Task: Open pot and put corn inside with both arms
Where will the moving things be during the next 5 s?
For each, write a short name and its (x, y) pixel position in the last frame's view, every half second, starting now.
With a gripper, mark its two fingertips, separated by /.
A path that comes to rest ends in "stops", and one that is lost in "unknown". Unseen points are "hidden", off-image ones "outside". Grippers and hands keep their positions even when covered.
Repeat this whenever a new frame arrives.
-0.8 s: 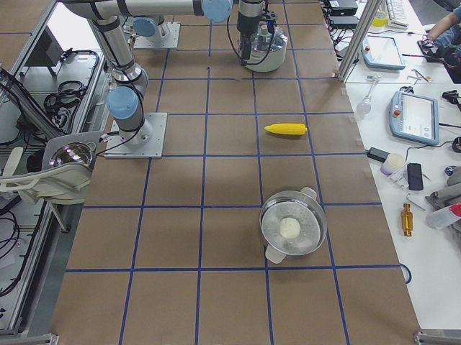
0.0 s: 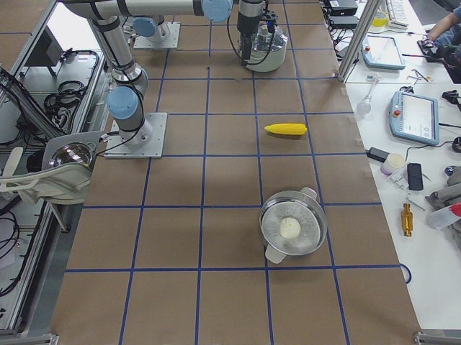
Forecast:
glass pot lid: (264, 37) (264, 37) (264, 37) (264, 37) (264, 37) (264, 37) (264, 37) (264, 37) (264, 37) (264, 36) (265, 23)
left gripper: (244, 65)/(244, 59) (244, 65)/(244, 59) (244, 65)/(244, 59) (244, 65)/(244, 59) (244, 65)/(244, 59) (244, 65)/(244, 59) (247, 69)/(247, 63) (252, 78)/(253, 72) (265, 95)/(265, 88) (283, 119)/(284, 111) (287, 127)/(287, 119)
right gripper: (264, 33)/(264, 28) (264, 33)/(264, 28) (264, 33)/(264, 28) (264, 32)/(264, 27) (264, 30)/(264, 25) (265, 27)/(265, 22) (266, 25)/(266, 20) (267, 25)/(267, 20) (267, 28)/(267, 23) (267, 30)/(267, 25) (268, 17)/(268, 13)

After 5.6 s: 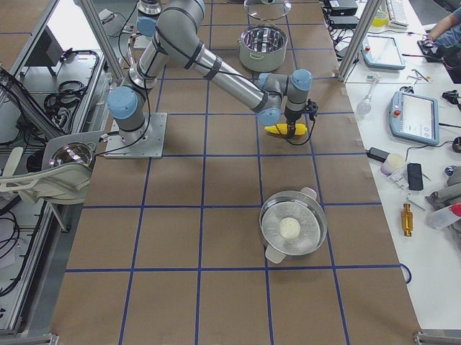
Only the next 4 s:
yellow corn cob: (286, 129) (291, 118) (287, 83) (278, 35) (271, 32) (268, 37) (266, 43) (264, 47) (264, 47)
glass pot lid: (267, 8) (264, 5) (260, 7) (256, 12) (256, 18) stops
left gripper: (290, 137)/(290, 128) (294, 124)/(294, 116) (290, 89)/(290, 83) (281, 41)/(281, 35) (274, 37)/(274, 31) (272, 36)/(272, 30) (272, 35)/(271, 29) (269, 40)/(269, 33) (262, 56)/(262, 50)
right gripper: (268, 3)/(268, 0) outside outside (256, 8)/(256, 4) (256, 14)/(256, 10) stops

